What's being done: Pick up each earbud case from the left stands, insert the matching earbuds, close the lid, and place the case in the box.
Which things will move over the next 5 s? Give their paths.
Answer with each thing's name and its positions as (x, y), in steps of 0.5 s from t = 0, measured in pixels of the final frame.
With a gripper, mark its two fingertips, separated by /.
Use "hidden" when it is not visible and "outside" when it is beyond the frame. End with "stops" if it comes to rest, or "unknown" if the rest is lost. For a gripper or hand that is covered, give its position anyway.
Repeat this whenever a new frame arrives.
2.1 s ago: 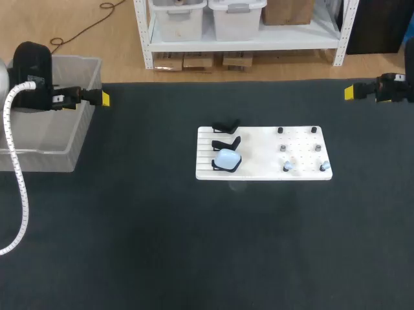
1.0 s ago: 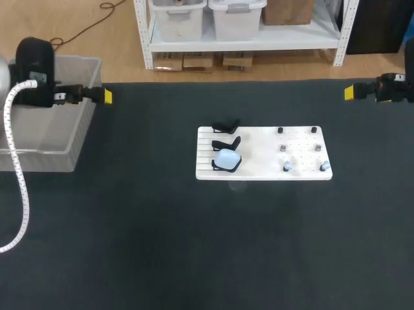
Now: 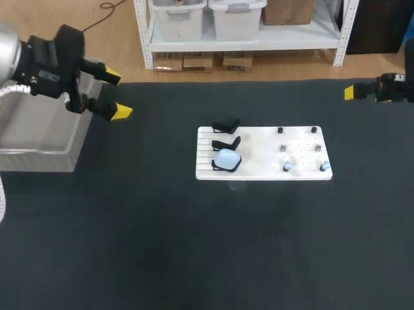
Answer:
robot's left gripper: (118, 81)/(127, 110) (144, 99)/(143, 131) (167, 115)/(164, 146) (188, 122)/(184, 151) (204, 128)/(201, 155) (207, 138)/(203, 163) (212, 143)/(209, 167) (216, 144)/(214, 164) (221, 148)/(219, 167) (224, 149)/(222, 167) (225, 150)/(223, 168)

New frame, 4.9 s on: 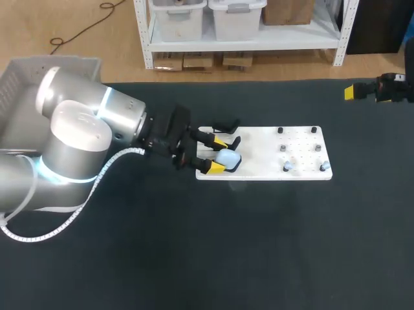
light blue earbud case: (228, 159) (228, 159) (228, 158) (228, 157) (227, 147) (227, 137) (226, 127) (229, 128) (237, 133) (236, 140) (231, 146)
robot's left gripper: (225, 149)/(223, 168) (226, 149)/(224, 168) (227, 151)/(225, 168) (227, 156)/(226, 163) (223, 136)/(223, 143) (226, 126)/(226, 134) (226, 125)/(226, 134) (229, 125)/(229, 134) (238, 132)/(238, 141) (237, 139)/(237, 147) (231, 145)/(231, 154)
robot's right gripper: (347, 96)/(376, 98) (347, 96)/(376, 98) (347, 96)/(376, 98) (347, 96)/(376, 98) (347, 96)/(376, 98) (347, 96)/(376, 98) (347, 96)/(376, 98) (347, 96)/(376, 98) (340, 105)/(369, 104) (321, 120)/(349, 114) (308, 128)/(336, 121)

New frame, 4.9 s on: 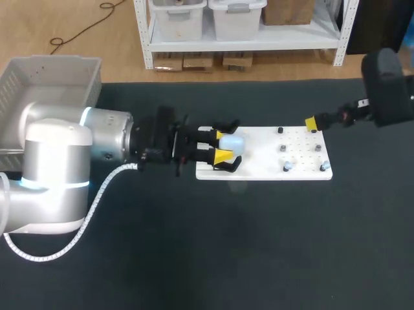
robot's right gripper: (309, 126)/(338, 119) (300, 134)/(328, 126) (291, 142)/(320, 133) (274, 148)/(304, 138) (252, 159)/(284, 151) (235, 165)/(268, 156) (230, 162)/(263, 154) (228, 161)/(261, 153) (228, 159)/(261, 152) (229, 157)/(262, 150) (230, 154)/(263, 147)

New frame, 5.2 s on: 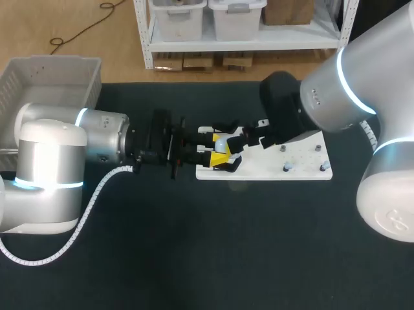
robot's right gripper: (229, 153)/(263, 146) (230, 143)/(263, 135) (230, 157)/(264, 150) (231, 157)/(265, 150) (231, 152)/(265, 145) (233, 140)/(267, 133) (251, 132)/(287, 125) (304, 136)/(346, 126) (317, 159)/(356, 145) (320, 167)/(353, 153) (320, 168)/(341, 158)

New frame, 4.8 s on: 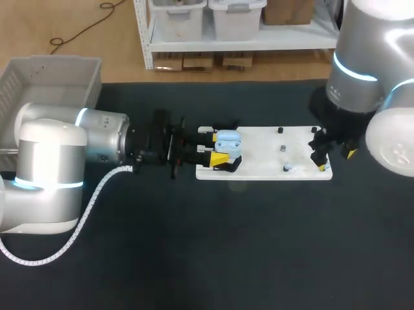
light blue earbud: (326, 165) (326, 165) (326, 165) (326, 165) (326, 165) (326, 165) (326, 165) (327, 161) (312, 148) (290, 143) (280, 139)
robot's right gripper: (322, 168)/(344, 157) (320, 169)/(337, 160) (320, 170)/(335, 162) (322, 171)/(337, 163) (323, 171)/(335, 165) (325, 171)/(334, 166) (325, 171)/(331, 167) (325, 165)/(331, 162) (312, 156)/(319, 153) (285, 149)/(292, 146) (282, 148)/(289, 145)

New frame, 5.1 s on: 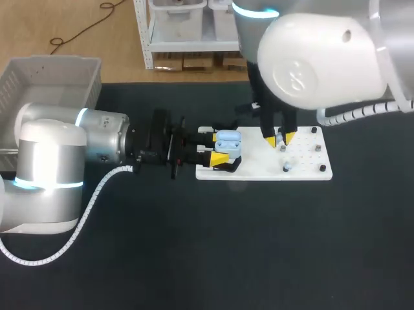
light blue earbud: (279, 138) (272, 131) (271, 130) (254, 130) (245, 131) (239, 133) (234, 134) (233, 136) stops
robot's right gripper: (277, 145)/(286, 143) (270, 136)/(279, 137) (268, 135)/(276, 136) (252, 132)/(261, 135) (236, 138)/(244, 140) (233, 139)/(241, 140) (232, 138)/(241, 138) (231, 140)/(240, 141) stops

